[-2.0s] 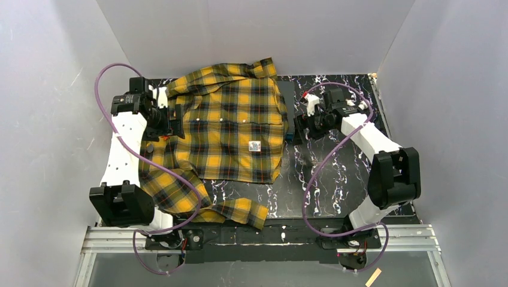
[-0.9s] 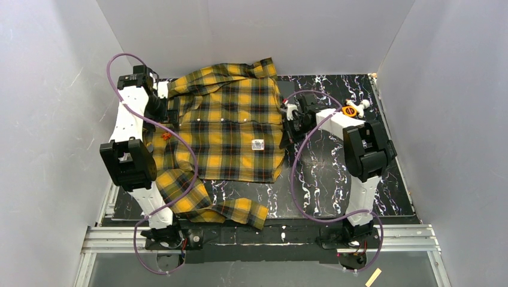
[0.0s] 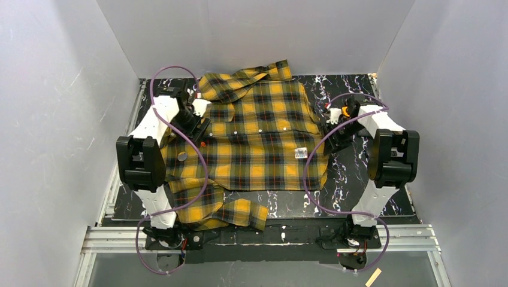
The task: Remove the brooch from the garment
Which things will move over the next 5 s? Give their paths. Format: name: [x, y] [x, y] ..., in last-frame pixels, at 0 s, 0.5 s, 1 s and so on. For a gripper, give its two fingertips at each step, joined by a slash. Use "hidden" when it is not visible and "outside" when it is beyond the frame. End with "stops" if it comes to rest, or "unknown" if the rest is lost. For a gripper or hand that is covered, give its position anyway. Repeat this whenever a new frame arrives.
orange leaf brooch: [202, 143] [199, 144] [199, 144] [209, 145] [218, 147] [215, 151] [213, 151] hidden hidden hidden hidden
round grey badge: [182, 156] [182, 156] [182, 156] hidden hidden [196, 155] hidden hidden hidden hidden hidden
robot's left gripper: [187, 141]/[199, 146] [194, 141]/[205, 146] [194, 145]/[207, 150] [199, 146]/[205, 148] [208, 149]/[214, 150] [213, 151]/[222, 149] [191, 140]/[200, 135] [186, 142]/[196, 137] stops
robot's right gripper: [324, 154]/[331, 152] [310, 143]/[319, 140] [303, 141]/[312, 138] [296, 139]/[305, 136] [278, 143]/[285, 138] [256, 144]/[260, 136] [228, 154]/[232, 146] [212, 158]/[217, 148] [212, 155]/[216, 149] [216, 147]/[219, 142] [213, 143]/[216, 139]

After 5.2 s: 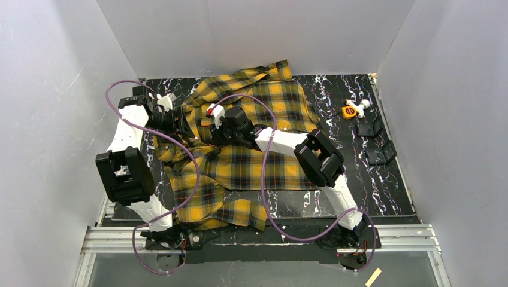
orange leaf brooch: hidden hidden hidden hidden hidden hidden [215, 141] [219, 141] [223, 135] [229, 119] [228, 119]
robot's left gripper: [183, 142]/[194, 136] [183, 142]/[194, 136] [183, 142]/[194, 136] [184, 142]/[194, 137] [187, 136]/[194, 133] [193, 138]/[201, 133] [195, 137]/[202, 133] [194, 139]/[202, 134] [188, 125]/[201, 121] [196, 113]/[203, 110] [216, 121]/[221, 120]
robot's right gripper: [212, 141]/[215, 138] [210, 145]/[215, 139] [213, 144]/[215, 141] [215, 144]/[215, 144] [213, 140]/[213, 140] [215, 134]/[215, 134] [215, 135]/[215, 135] [221, 138]/[221, 138] [228, 125]/[228, 125] [231, 112]/[231, 112] [229, 113]/[229, 113]

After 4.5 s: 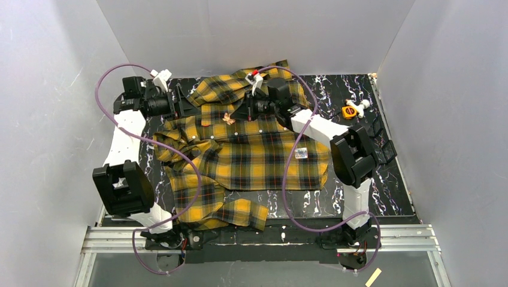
robot's left gripper: [191, 114]/[201, 111] [211, 117]/[216, 116] [220, 122]/[223, 121] [223, 122]/[224, 122] [224, 122]/[224, 122] [225, 123]/[225, 123] [225, 123]/[225, 123] stops
robot's right gripper: [231, 116]/[231, 116] [229, 111]/[229, 111] [229, 115]/[229, 115] [229, 118]/[229, 118] [231, 122]/[232, 119] [245, 113]/[248, 111] [237, 130]/[239, 126] [235, 123]/[235, 117] [234, 121]/[235, 114] [247, 124]/[250, 116] [240, 135]/[241, 125]

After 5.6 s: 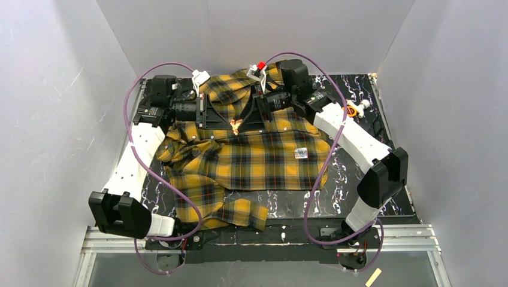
robot's right gripper: [237, 129]/[237, 121] [237, 128]/[237, 122] [237, 129]/[237, 123] [236, 129]/[236, 126] [235, 128]/[236, 126] [235, 126]/[236, 125] [235, 125]/[236, 124] [236, 124]/[237, 123] [238, 122]/[239, 121] stops

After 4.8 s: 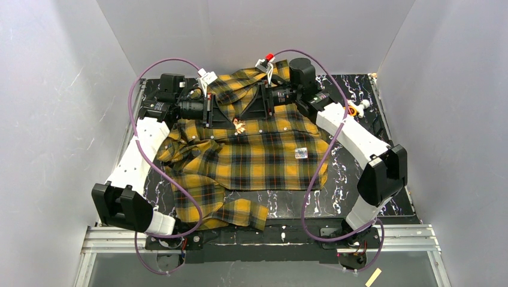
orange leaf brooch: [239, 126] [239, 126] [244, 122] hidden hidden hidden hidden hidden hidden hidden [377, 156]
robot's left gripper: [236, 126]/[236, 126] [236, 126]/[236, 126] [230, 126]/[239, 128] [217, 128]/[232, 129] [213, 122]/[230, 123] stops
robot's right gripper: [240, 117]/[241, 114] [241, 119]/[241, 119] [255, 115]/[255, 115] [329, 128]/[329, 128] [376, 149]/[376, 149] [383, 145]/[383, 145] [381, 148]/[381, 148] [382, 150]/[382, 150] [382, 151]/[382, 151] [378, 154]/[381, 152] [373, 153]/[378, 150]

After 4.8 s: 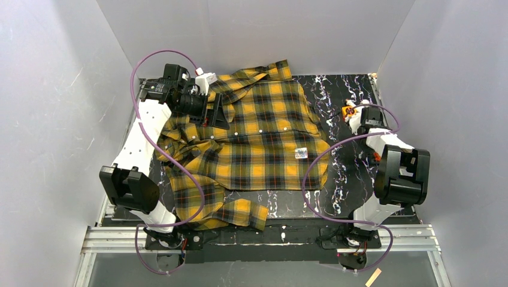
orange leaf brooch: [377, 156] [376, 157] hidden hidden [392, 153] stops
robot's left gripper: [214, 125]/[230, 127] [202, 117]/[218, 117] [190, 117]/[199, 116] [194, 140]/[202, 140] [192, 153]/[199, 154] [191, 153]/[200, 151] [189, 155]/[202, 153] [195, 153]/[205, 151] [199, 147]/[203, 146] [197, 148]/[202, 148] [194, 149]/[197, 148]
robot's right gripper: [373, 153]/[378, 150] [350, 141]/[360, 134] [310, 124]/[321, 116] [283, 138]/[291, 131] [273, 147]/[280, 139] [269, 146]/[275, 138] [265, 143]/[272, 136] stops

